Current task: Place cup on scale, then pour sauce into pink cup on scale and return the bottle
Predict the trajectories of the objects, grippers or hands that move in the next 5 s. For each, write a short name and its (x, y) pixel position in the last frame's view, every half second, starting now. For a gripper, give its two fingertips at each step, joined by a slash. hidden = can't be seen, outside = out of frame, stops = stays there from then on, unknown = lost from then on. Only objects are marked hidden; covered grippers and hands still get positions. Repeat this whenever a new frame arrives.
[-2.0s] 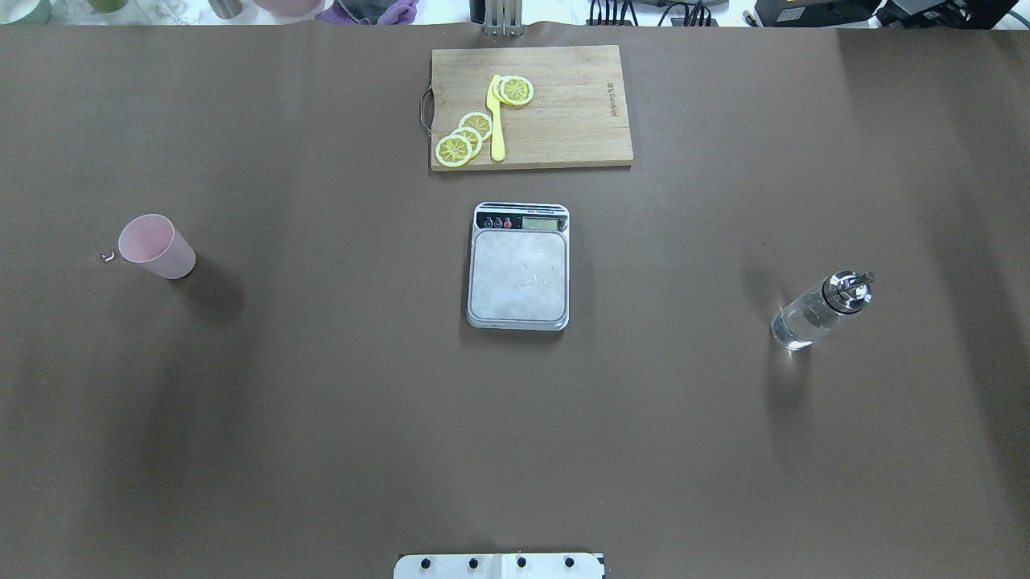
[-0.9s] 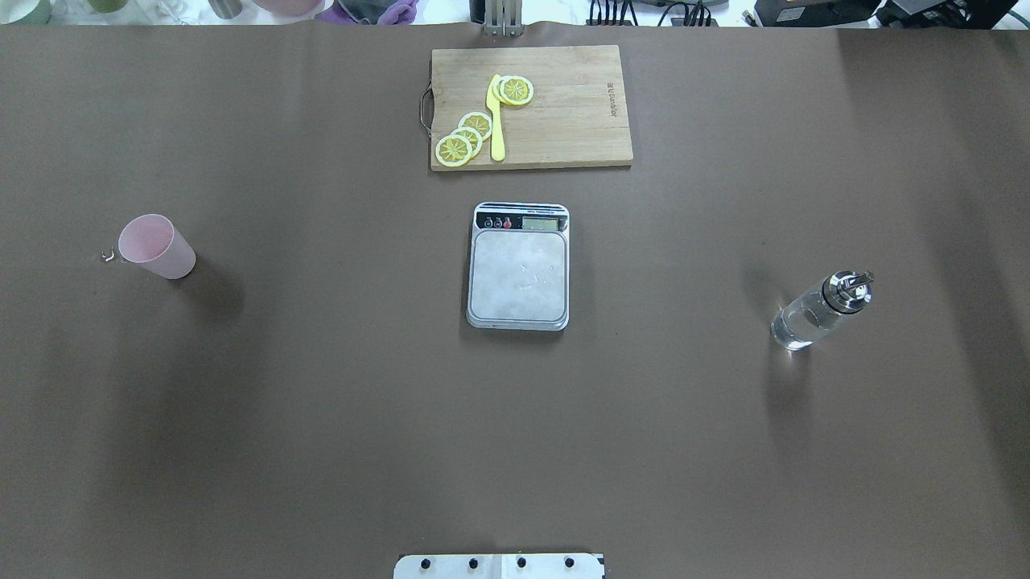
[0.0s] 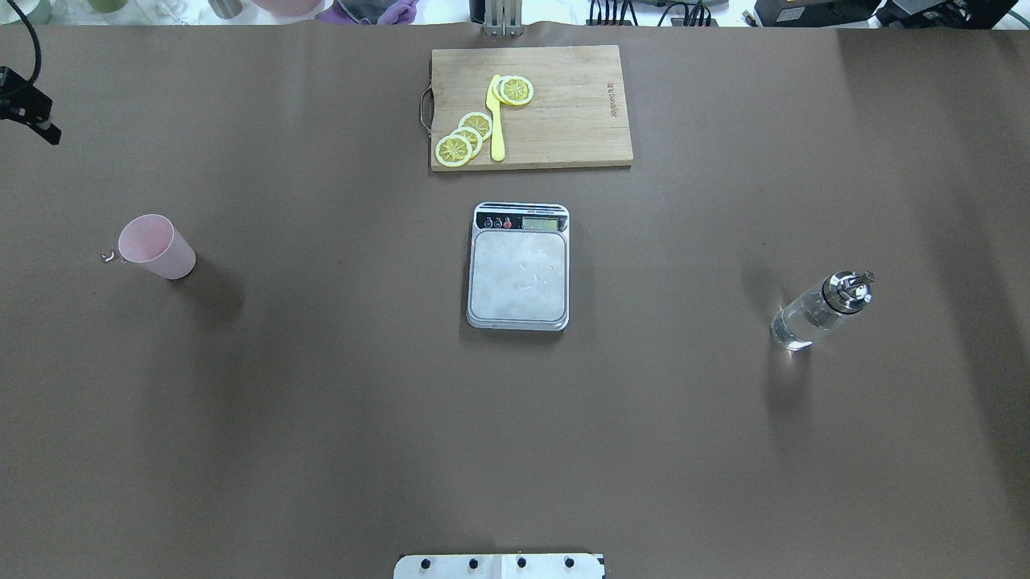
pink plastic cup: (156, 246) (156, 246) (156, 246) (156, 246) (156, 246) (156, 246) (156, 246) (164, 246) (176, 243) (217, 218) (258, 193)
robot's left gripper: outside/(57, 140) (60, 180)/(122, 174) (82, 193)/(139, 185) (50, 220)/(111, 213) (75, 239)/(135, 231) (96, 252)/(146, 246) (112, 257)/(148, 254) (134, 255)/(154, 253) (147, 252)/(150, 252) (182, 228)/(185, 228) (221, 198)/(224, 198)
robot's right gripper: outside outside outside outside outside outside outside outside outside outside (997, 351)/(1001, 298)

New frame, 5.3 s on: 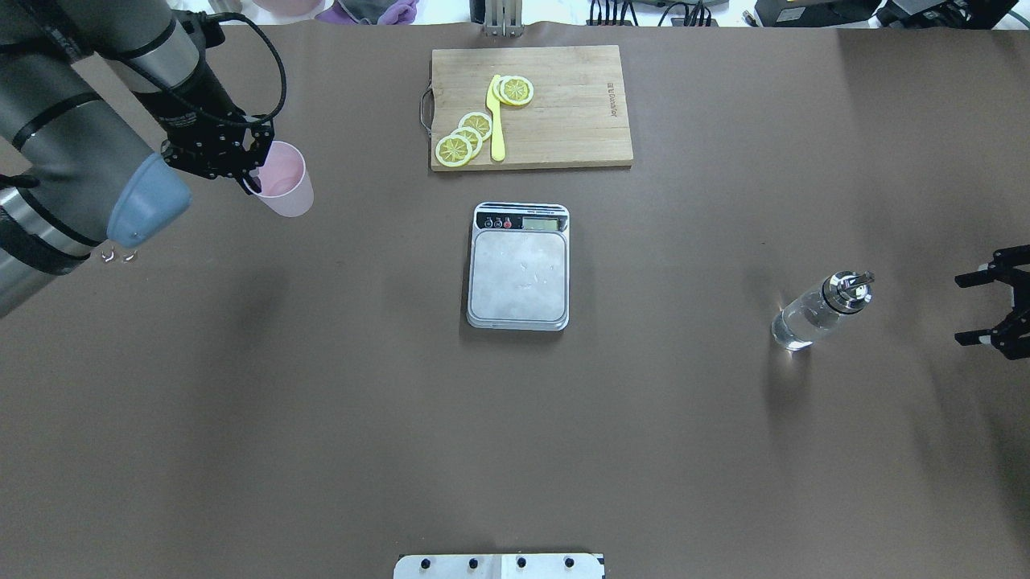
pink plastic cup: (282, 179) (356, 190) (431, 202) (497, 218) (543, 241) (550, 246) (544, 247) (537, 248) stops
clear glass bottle with metal spout: (819, 312) (819, 312) (819, 312) (819, 312) (819, 312) (818, 313) (816, 314) (812, 312) (798, 303) (773, 275) (743, 232)
robot's left gripper: (255, 188)/(258, 187) (335, 172)/(338, 171) (415, 188)/(418, 187) (472, 234)/(475, 233) (516, 252)/(518, 251) (523, 257)/(525, 255) (515, 255)/(518, 254) (511, 260)/(516, 257) (511, 266)/(521, 261) (489, 261)/(539, 235) (428, 242)/(480, 216)
robot's right gripper: (958, 337)/(957, 284) (894, 326)/(893, 271) (829, 333)/(829, 280) (821, 342)/(820, 290) (821, 353)/(819, 300) (813, 349)/(811, 296) (805, 341)/(804, 292) (799, 335)/(798, 298) (784, 326)/(783, 289) (756, 297)/(758, 262) (727, 255)/(734, 221)

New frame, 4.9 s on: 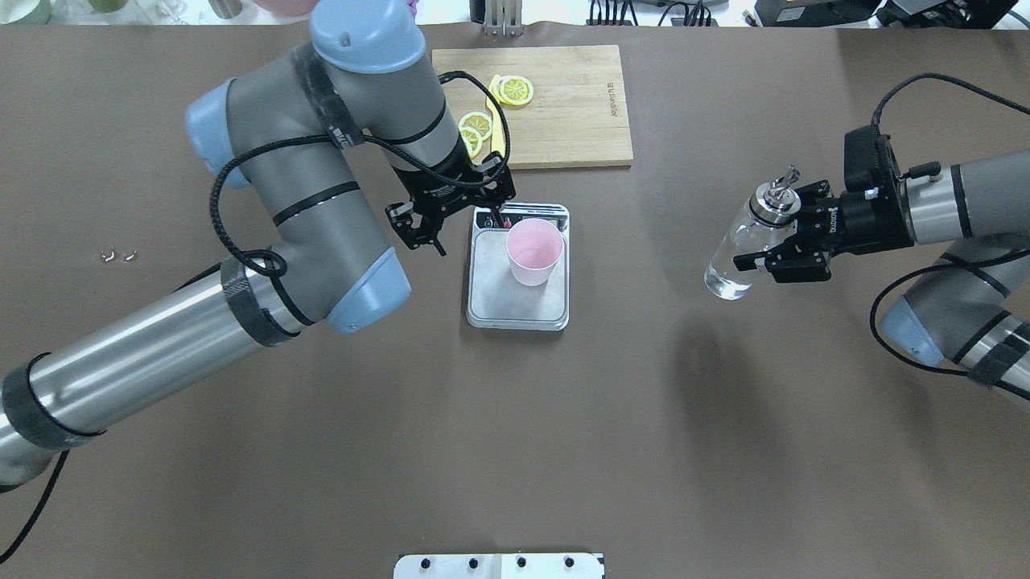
clear glass bottle with metal spout: (752, 240) (717, 212) (687, 209) (669, 222) (671, 241) (674, 248) (662, 253) (655, 257) (647, 257) (639, 257) (635, 253)
robot's left gripper: (447, 248)/(499, 222) (358, 215)/(418, 192) (248, 187)/(318, 167) (138, 171)/(212, 158) (31, 167)/(110, 160) outside/(19, 172) outside outside outside outside outside
robot's right gripper: (735, 264)/(741, 229) (697, 233)/(707, 199) (667, 229)/(680, 193) (649, 249)/(665, 210) (656, 268)/(676, 229) (661, 270)/(683, 230) (650, 277)/(672, 236) (645, 277)/(667, 235) stops

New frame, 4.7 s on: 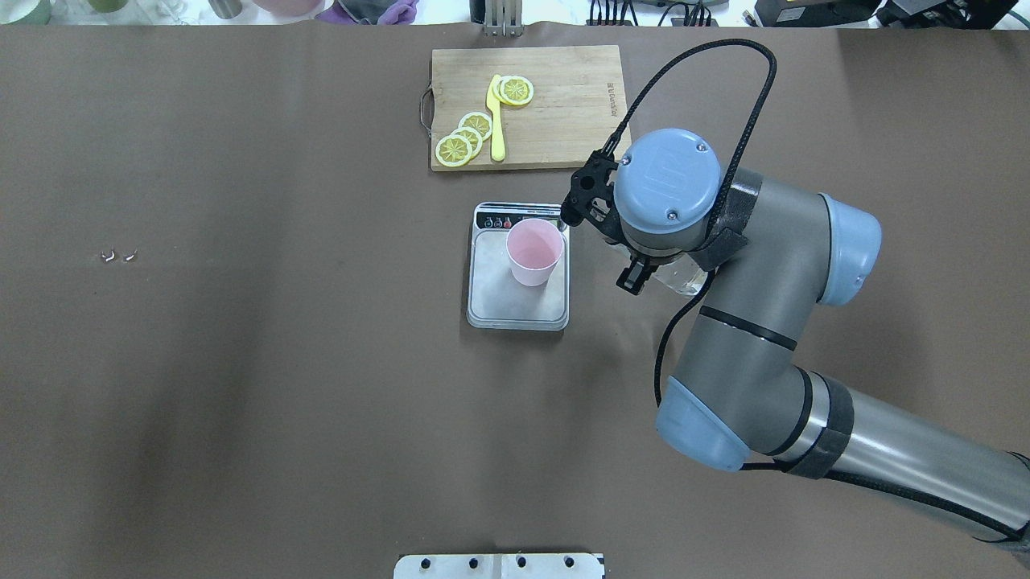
clear glass bottle with metal spout: (637, 257) (633, 248) hidden hidden hidden hidden hidden (646, 214) (649, 233) (664, 247) (669, 248)
robot's right gripper: (642, 272)/(665, 232) (647, 268)/(670, 227) (641, 260)/(664, 219) (639, 257)/(659, 216) (642, 247)/(661, 204) (637, 234)/(655, 190) (636, 226)/(652, 181) (639, 230)/(651, 184) (641, 254)/(651, 209) (654, 270)/(663, 225) (658, 269)/(664, 224)

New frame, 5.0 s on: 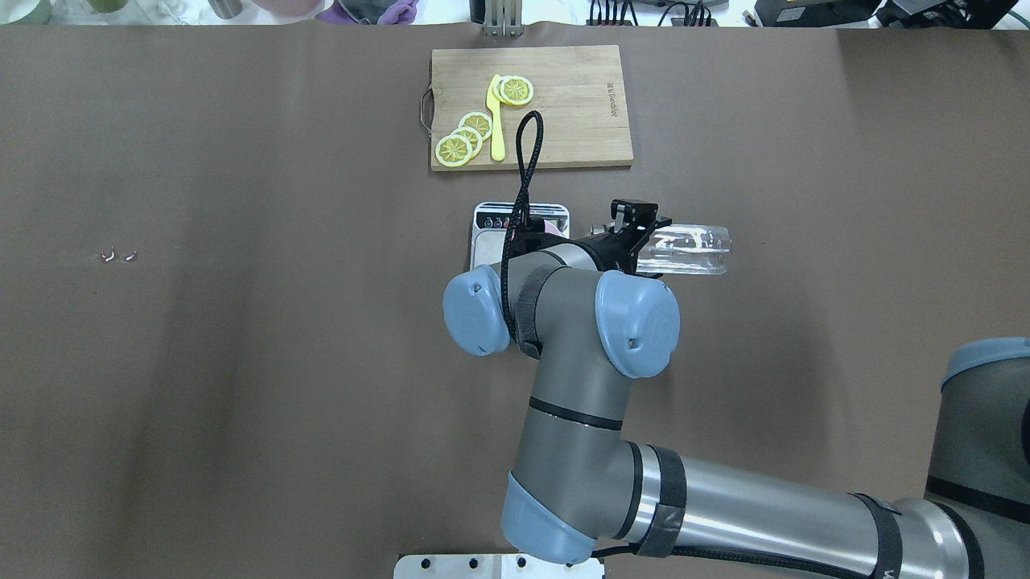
clear glass bottle with metal spout: (669, 248) (671, 244) (668, 242) (666, 245) (664, 249) (675, 246) (717, 232) (773, 216) (824, 211) (860, 224) (885, 243)
robot's right gripper: (658, 269)/(664, 224) (661, 265)/(666, 220) (656, 264)/(663, 219) (645, 279)/(660, 235) (640, 274)/(661, 231) (664, 265)/(686, 221) (703, 258)/(722, 216) (755, 242)/(770, 201) (810, 226)/(820, 188) (843, 241)/(851, 201) (867, 269)/(873, 229)

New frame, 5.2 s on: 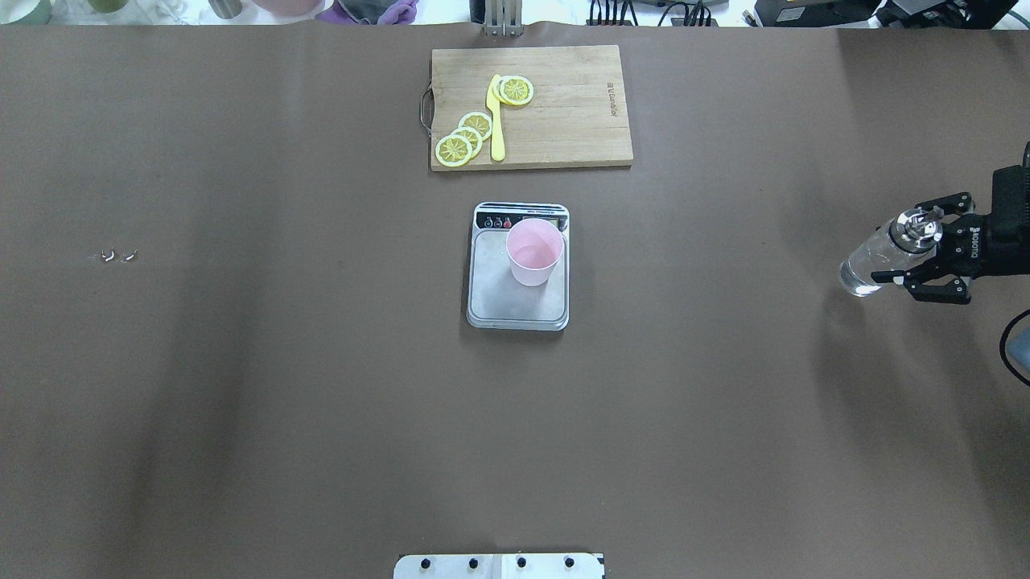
clear glass bottle with metal spout: (890, 251) (903, 272) (909, 284) (911, 290) (912, 293) stops
robot's right gripper: (871, 275)/(876, 235) (884, 293)/(887, 254) (892, 305)/(894, 267) (895, 310)/(898, 273) (896, 311)/(899, 274) (899, 314)/(901, 276) (898, 313)/(901, 276) (899, 315)/(902, 273) (905, 321)/(907, 268) (910, 327)/(913, 275) (919, 328)/(922, 275)

